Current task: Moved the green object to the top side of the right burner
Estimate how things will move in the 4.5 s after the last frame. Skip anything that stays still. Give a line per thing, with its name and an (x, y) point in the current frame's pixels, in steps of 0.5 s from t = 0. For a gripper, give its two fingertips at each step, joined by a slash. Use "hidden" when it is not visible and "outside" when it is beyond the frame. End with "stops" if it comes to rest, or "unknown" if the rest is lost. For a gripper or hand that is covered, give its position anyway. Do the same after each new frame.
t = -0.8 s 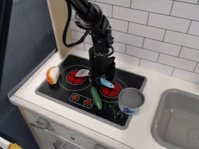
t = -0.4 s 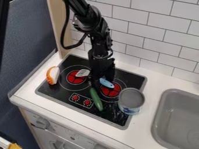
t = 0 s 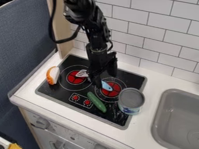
green toy cucumber: (97, 102) (97, 102) (101, 100) (103, 98) (104, 95) (108, 89) (123, 77) (128, 79) (127, 82) (127, 83)
black robot gripper: (99, 87)/(114, 76) (93, 99)/(109, 88) (96, 101)/(109, 93) (97, 99)/(108, 93) (99, 96)/(108, 90) (103, 91)/(110, 85) (116, 78)/(123, 72) (121, 81)/(128, 75) (121, 84)/(130, 77) (121, 86)/(132, 77)

